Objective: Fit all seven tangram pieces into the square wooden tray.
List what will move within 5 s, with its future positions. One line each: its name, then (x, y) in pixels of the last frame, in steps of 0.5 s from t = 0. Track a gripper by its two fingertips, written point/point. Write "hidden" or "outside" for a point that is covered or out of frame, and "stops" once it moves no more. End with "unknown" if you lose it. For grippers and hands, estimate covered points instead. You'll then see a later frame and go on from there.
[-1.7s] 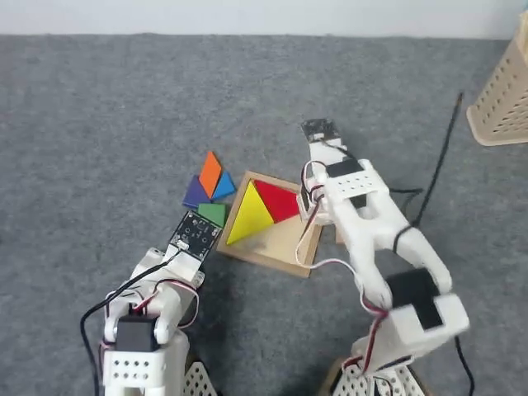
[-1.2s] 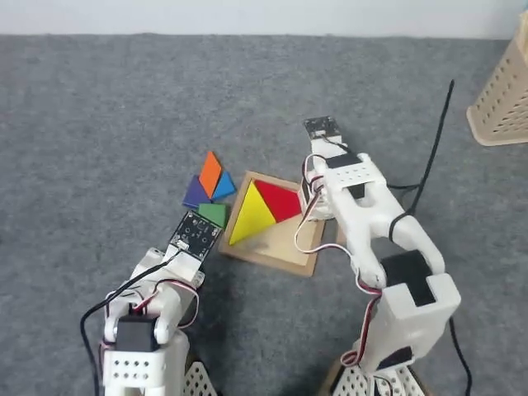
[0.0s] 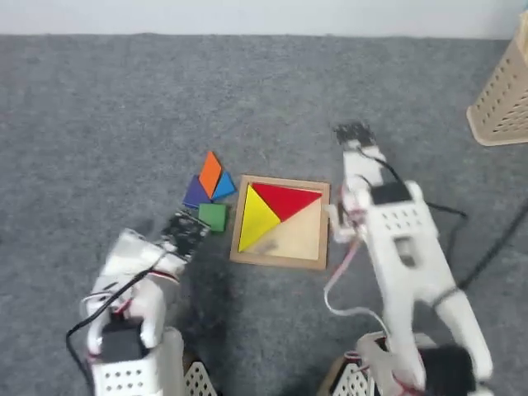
orange parallelogram: (210, 174) (210, 174) (210, 174) (209, 175) (205, 178) (205, 179) (210, 179) (215, 178) (274, 225) (291, 229) (288, 236)
dark purple triangle: (196, 196) (196, 196) (196, 196) (194, 198) (184, 206) (183, 207) hidden hidden (182, 206) stops
left gripper: (157, 264)/(167, 268) (171, 231)/(185, 235) (185, 197)/(204, 203) (196, 171)/(218, 178) (193, 175)/(217, 183) (195, 180)/(217, 190) (201, 178)/(223, 188) (206, 176)/(229, 186) (265, 221)/(285, 233) (281, 224)/(300, 236) (280, 226)/(297, 239)
right gripper: (346, 234)/(357, 232) (357, 246)/(368, 243) (368, 257)/(379, 255) (377, 266)/(388, 264) stops

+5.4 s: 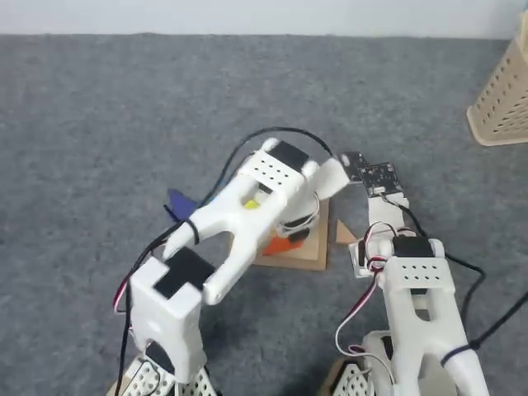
orange parallelogram: (285, 242) (288, 239) (288, 239) (287, 240) (287, 239) (287, 240) (285, 237) (280, 238) (270, 243) (256, 247) (255, 247)
left gripper: (280, 228)/(295, 242) (276, 207)/(290, 219) (276, 226)/(286, 235) (278, 236)/(287, 243) (268, 240)/(277, 248) (275, 233)/(285, 241) (279, 232)/(289, 240) (279, 235)/(289, 243) (276, 242)/(286, 251) (258, 247)/(269, 255) (200, 216)/(210, 222)

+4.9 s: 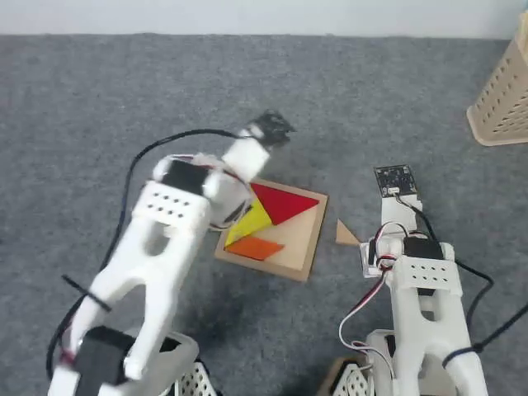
small tan triangle: (345, 235) (345, 235) hidden hidden hidden hidden hidden hidden (351, 224) (355, 226) (355, 227)
left gripper: (213, 215)/(223, 221) (155, 227)/(166, 230) (125, 248)/(136, 250) stops
right gripper: (386, 266)/(397, 266) (361, 265)/(372, 262) (332, 256)/(346, 249) (334, 250)/(356, 239) (336, 244)/(361, 233) (343, 238)/(368, 230) (349, 232)/(373, 226) (321, 224)/(343, 212) (342, 222)/(367, 214) (337, 223)/(365, 220) (356, 214)/(377, 199)

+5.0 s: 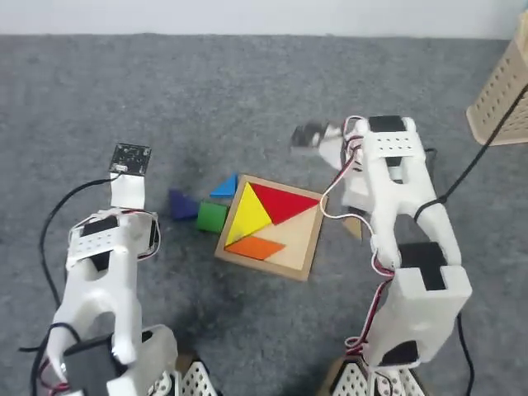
small tan triangle: (355, 227) (355, 227) hidden hidden hidden (382, 232) (380, 230) hidden (277, 233) stops
right gripper: (356, 214)/(377, 199) (370, 236)/(379, 205) (368, 233)/(381, 207) (365, 230)/(383, 209) (363, 227)/(384, 211) (373, 235)/(391, 221) (352, 232)/(371, 218) (278, 233)/(295, 218) (271, 240)/(286, 225) (272, 241)/(287, 225) (273, 235)/(288, 219)

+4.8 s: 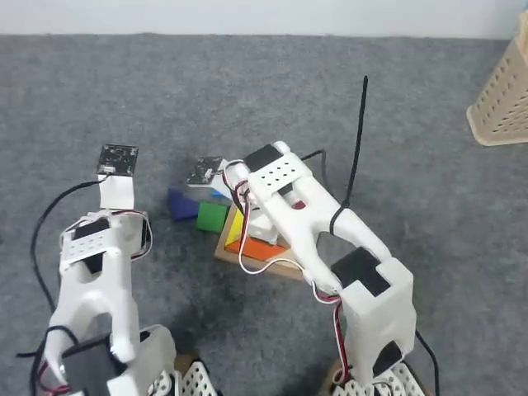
small tan triangle: (278, 235) (276, 233) (275, 234) (267, 236) stops
green square: (212, 217) (212, 217) (212, 217) (212, 217) (212, 217) (212, 217) (212, 217) (212, 217) (206, 214) (194, 205) (192, 205)
dark purple triangle: (182, 206) (182, 206) (182, 206) (182, 206) hidden hidden hidden hidden hidden (162, 201) (161, 200)
left gripper: (118, 250)/(129, 251) (118, 250)/(129, 251) (118, 250)/(129, 251) (121, 246)/(135, 248) (139, 229)/(164, 234) (157, 211)/(193, 219) (178, 210)/(212, 221) (185, 211)/(219, 223) (183, 209)/(216, 219) (176, 200)/(205, 209) (173, 194)/(202, 203)
right gripper: (273, 241)/(287, 225) (274, 229)/(290, 213) (282, 232)/(295, 219) (285, 245)/(296, 236) (329, 256)/(341, 250) (373, 267)/(385, 264) (383, 277)/(395, 274) stops

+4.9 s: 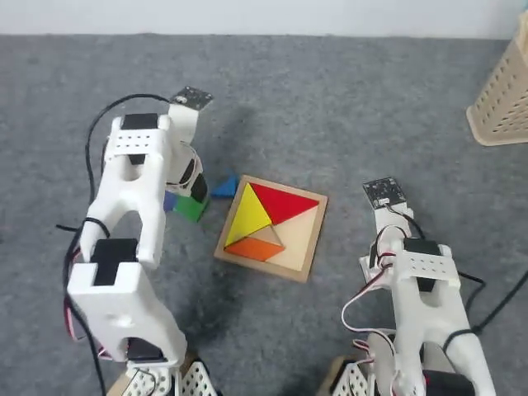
green square: (192, 205) (193, 208) (196, 211) (198, 216) (200, 219) hidden hidden hidden (289, 229) (290, 231) (290, 233)
left gripper: (172, 192)/(200, 201) (179, 201)/(208, 211) (183, 205)/(210, 216) (186, 208)/(210, 220) (210, 211)/(233, 225) (264, 207)/(286, 221) (285, 220)/(307, 236) (279, 214)/(301, 229) (277, 211)/(297, 225) (280, 214)/(297, 226) (284, 218)/(297, 228)

